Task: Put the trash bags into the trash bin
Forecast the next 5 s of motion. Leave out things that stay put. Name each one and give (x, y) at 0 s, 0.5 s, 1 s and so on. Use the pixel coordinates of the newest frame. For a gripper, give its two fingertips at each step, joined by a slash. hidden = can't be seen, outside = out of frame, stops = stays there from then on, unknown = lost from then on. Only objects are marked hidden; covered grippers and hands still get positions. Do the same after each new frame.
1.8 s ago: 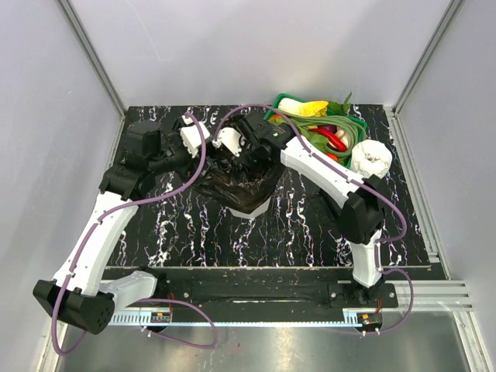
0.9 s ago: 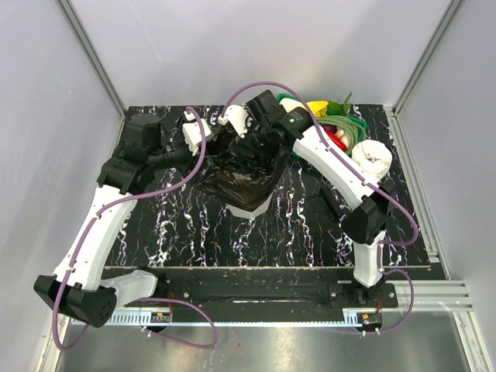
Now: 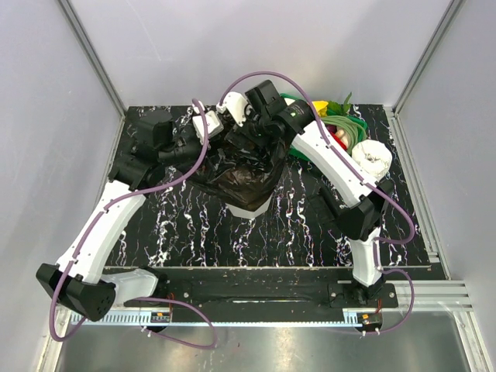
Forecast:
robot's left gripper: (221, 137)/(235, 163) (221, 146)/(233, 173) (223, 147)/(233, 176) (223, 142)/(233, 170) (233, 110)/(246, 138) (244, 141)/(251, 166) (243, 162)/(248, 186) (247, 160)/(252, 184) (247, 162)/(251, 186) (245, 164)/(248, 188) (243, 168)/(242, 192)
robot's right gripper: (245, 152)/(258, 128) (245, 147)/(259, 123) (245, 140)/(260, 120) (245, 134)/(258, 114) (261, 123)/(276, 100) (285, 132)/(303, 111) (293, 151)/(311, 134) (292, 159)/(304, 146) (290, 163)/(297, 155) (291, 172)/(301, 161) (292, 173)/(303, 160)

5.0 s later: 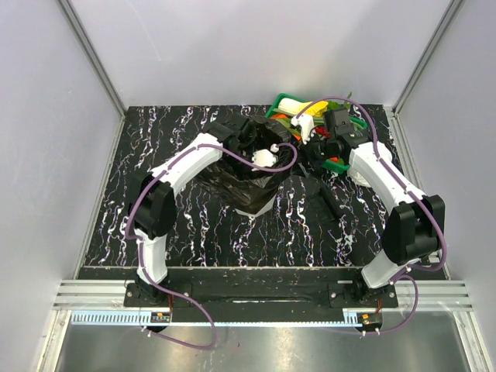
robot's left gripper: (243, 168)/(242, 192) (241, 177)/(238, 199) (242, 181)/(238, 203) (243, 183)/(240, 204) (244, 184)/(241, 206) (241, 183)/(239, 205) (239, 176)/(237, 199) (239, 168)/(237, 193) (240, 158)/(240, 184) (237, 144)/(238, 172) (235, 136)/(240, 164)
robot's right gripper: (292, 173)/(303, 160) (293, 173)/(304, 160) (293, 174)/(305, 161) (294, 175)/(306, 161) (295, 177)/(307, 163) (295, 177)/(307, 163) (298, 172)/(311, 157) (303, 162)/(317, 146) stops

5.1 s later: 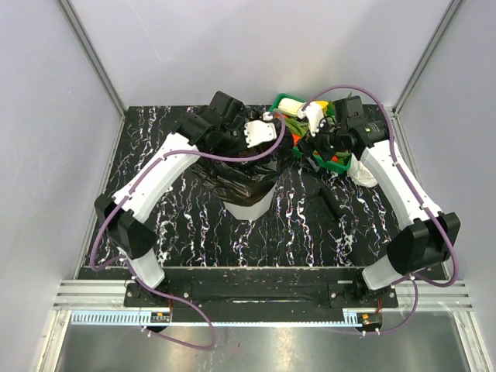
robot's left gripper: (235, 133)/(241, 161) (218, 106)/(234, 138) (185, 120)/(206, 147) (183, 144)/(203, 169) (189, 152)/(207, 176) (193, 162)/(209, 186) (197, 170)/(212, 194) (199, 181)/(213, 204) (194, 172)/(209, 196) (182, 179)/(197, 205) (167, 152)/(192, 176)
robot's right gripper: (302, 164)/(315, 147) (302, 162)/(316, 145) (294, 146)/(306, 125) (285, 179)/(292, 160) (281, 180)/(287, 164) (279, 170)/(279, 170) (283, 182)/(283, 182) (287, 180)/(287, 180) (286, 184)/(295, 168) (293, 189)/(304, 167) (304, 168)/(323, 147)

